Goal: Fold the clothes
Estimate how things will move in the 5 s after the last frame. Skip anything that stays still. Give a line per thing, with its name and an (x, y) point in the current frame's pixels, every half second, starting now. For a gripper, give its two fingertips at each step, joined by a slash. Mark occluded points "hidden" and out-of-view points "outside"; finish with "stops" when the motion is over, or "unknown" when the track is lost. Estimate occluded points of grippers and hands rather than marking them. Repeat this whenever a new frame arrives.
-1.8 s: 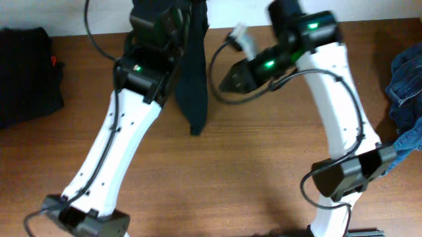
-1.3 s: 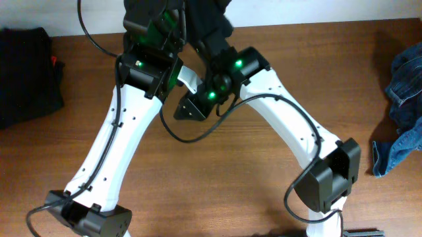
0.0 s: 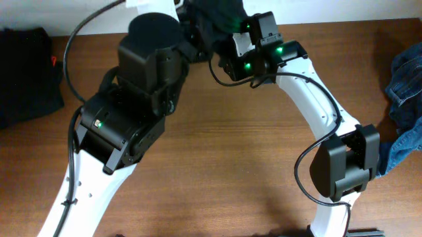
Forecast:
dark green T-shirt: (216, 20) (181, 90) (171, 113) (176, 103) (181, 93) (193, 91) (171, 79) (175, 67) (168, 76) (179, 96) (189, 77)
robot's left gripper: (181, 18)/(181, 18) (160, 22)/(160, 22) (159, 9)/(159, 9) (159, 4)/(159, 4) (159, 13)/(159, 13) (170, 30)/(170, 30) (139, 18)/(139, 18) outside outside (157, 42)/(157, 42) (168, 18)/(168, 18)
robot's right gripper: (225, 69)/(236, 65) (245, 79)/(263, 74) (238, 100)/(256, 95) (239, 99)/(259, 94) (251, 84)/(272, 81) (255, 76)/(277, 70) (267, 54)/(291, 48) (267, 57)/(291, 50) (253, 72)/(274, 58) (251, 84)/(260, 74) (238, 102)/(246, 83)

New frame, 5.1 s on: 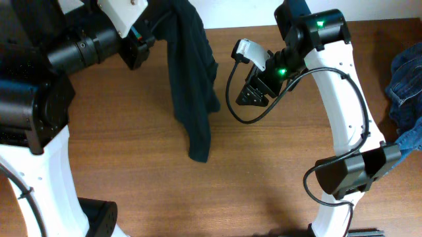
dark green T-shirt: (191, 71) (184, 71) (178, 71) (174, 71) (175, 72) (179, 74) (181, 79) stops
robot's left gripper: (169, 13)/(169, 13) (163, 0)/(163, 0) (153, 0)/(153, 0) (154, 2)/(154, 2) (154, 4)/(154, 4) (154, 14)/(154, 14) (156, 18)/(156, 18) stops
robot's right gripper: (238, 102)/(247, 82) (224, 110)/(231, 89) (214, 116)/(220, 95) (205, 119)/(209, 98) (203, 110)/(208, 87) (212, 92)/(219, 68) (216, 87)/(222, 64) (212, 105)/(215, 82) (213, 107)/(216, 82) (210, 114)/(212, 89) (206, 105)/(206, 102)

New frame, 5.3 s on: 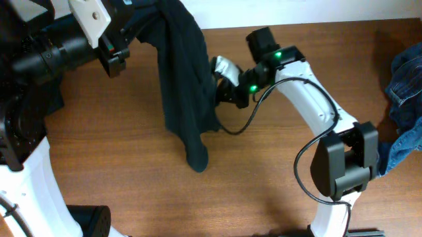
dark green T-shirt: (185, 78) (194, 76) (201, 68) (203, 65) (204, 63) (204, 63) (214, 80) (225, 101) (240, 130) (236, 126) (233, 122)
robot's left gripper: (157, 19)/(157, 19) (142, 12)/(142, 12) outside (94, 5)/(94, 5) (96, 11)/(96, 11) (98, 16)/(98, 16) (96, 46)/(96, 46) (111, 75)/(111, 75) (134, 120)/(134, 120) (140, 104)/(140, 104) (148, 90)/(148, 90)
robot's right gripper: (214, 97)/(214, 97) (247, 66)/(247, 66) (276, 59)/(276, 59) (300, 49)/(300, 49) (305, 44)/(305, 43) (305, 46)/(305, 46) (318, 52)/(318, 52) (334, 71)/(335, 71) (329, 110)/(329, 110) (313, 89)/(313, 89) (272, 68)/(272, 68)

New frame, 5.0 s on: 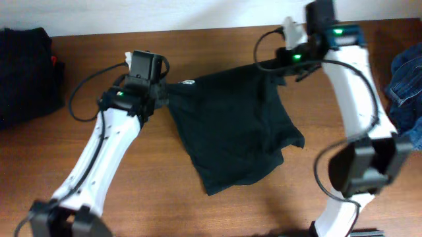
robot's left gripper: (148, 90)/(148, 90) (142, 101)/(143, 101) (121, 90)/(151, 86) (157, 82)/(157, 82) (179, 75)/(179, 75) (181, 86)/(181, 86) (174, 87)/(174, 87) (169, 90)/(169, 90) (164, 92)/(164, 92) (163, 93)/(163, 93) (160, 96)/(160, 96)
robot's right gripper: (272, 68)/(272, 68) (254, 66)/(259, 65) (243, 62)/(269, 56) (268, 103)/(270, 103) (265, 130)/(265, 130) (270, 144)/(270, 144) (273, 143)/(274, 143) (279, 138)/(279, 138) (288, 134)/(288, 134) (290, 126)/(290, 126) (289, 115)/(289, 115)

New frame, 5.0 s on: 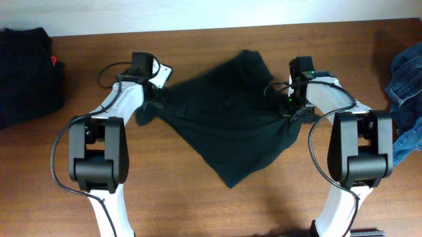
dark green T-shirt: (233, 116) (230, 115) (228, 115) (228, 115) (228, 115) (227, 114) (227, 112) (230, 109) (233, 107) stops
robot's left gripper: (160, 96)/(160, 96) (154, 108)/(154, 108) (154, 112)/(154, 112) (168, 77)/(168, 77) (192, 67)/(192, 67) (192, 79)/(192, 79) (182, 81)/(182, 81) (165, 91)/(165, 91) (167, 98)/(167, 98) (179, 83)/(190, 84) (197, 82)/(217, 90)
robot's right gripper: (289, 115)/(289, 115) (287, 101)/(287, 101) (284, 89)/(284, 89) (289, 97)/(289, 97) (280, 125)/(280, 125) (278, 136)/(278, 136) (287, 126)/(287, 126) (295, 106)/(295, 106) (296, 94)/(296, 94) (285, 84)/(305, 87) (276, 97)/(300, 102)

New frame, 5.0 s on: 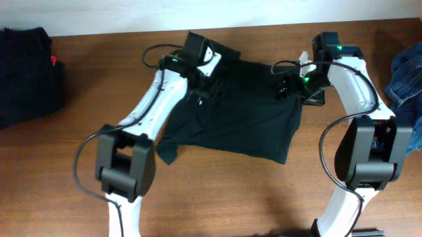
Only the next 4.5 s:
robot's left gripper: (197, 82)/(217, 90) (198, 84)/(214, 91) (198, 90)/(210, 96) (212, 92)/(225, 100) (213, 87)/(226, 95) (212, 91)/(224, 99) (209, 89)/(211, 90) (205, 82)/(205, 82) (181, 72)/(181, 72) (138, 60)/(158, 63)

